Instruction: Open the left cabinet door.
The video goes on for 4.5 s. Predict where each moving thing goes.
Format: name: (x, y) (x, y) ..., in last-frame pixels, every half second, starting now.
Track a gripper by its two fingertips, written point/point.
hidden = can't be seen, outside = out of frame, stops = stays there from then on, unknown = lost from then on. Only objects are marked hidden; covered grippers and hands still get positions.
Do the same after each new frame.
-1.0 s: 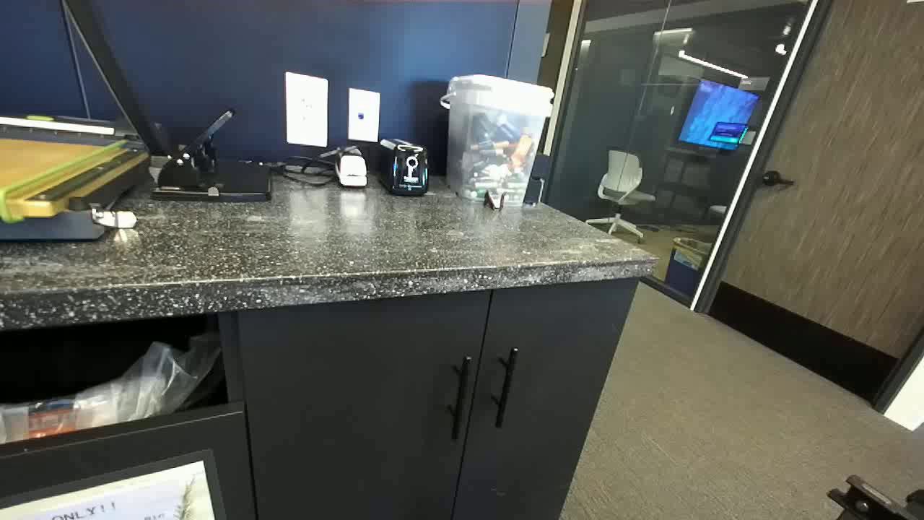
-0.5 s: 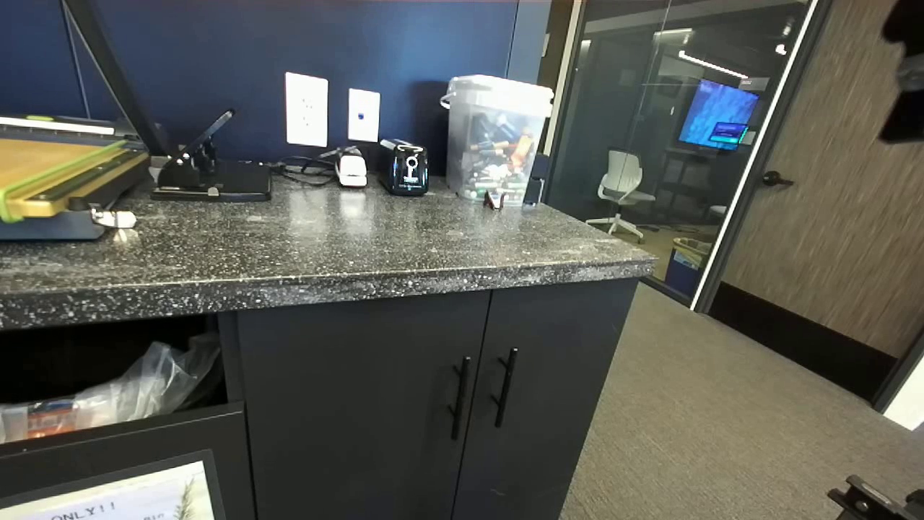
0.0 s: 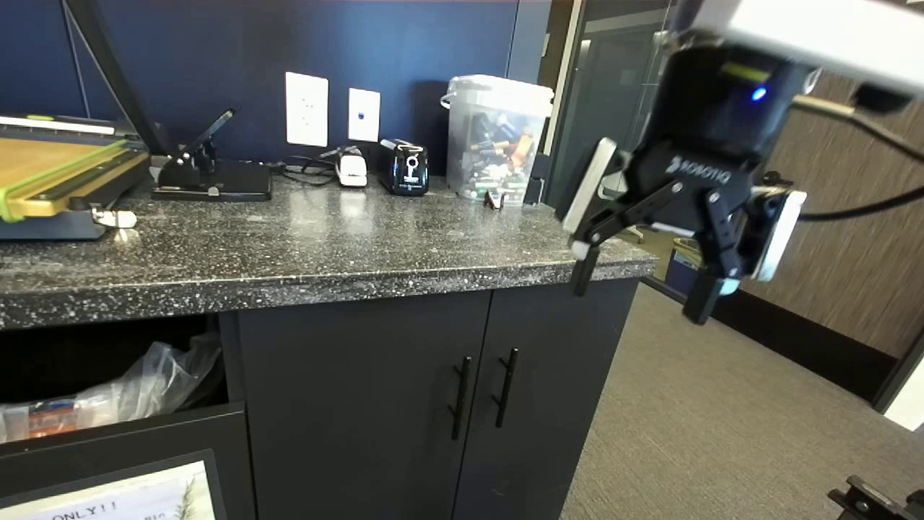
gripper: (689, 320)/(582, 295) (598, 431)/(511, 412) (545, 454)/(473, 431) (521, 413)/(462, 392) (499, 416)/(454, 399) (472, 407)/(456, 401) (466, 407)/(458, 404) (468, 416)/(459, 414) (473, 454)/(462, 453) outside

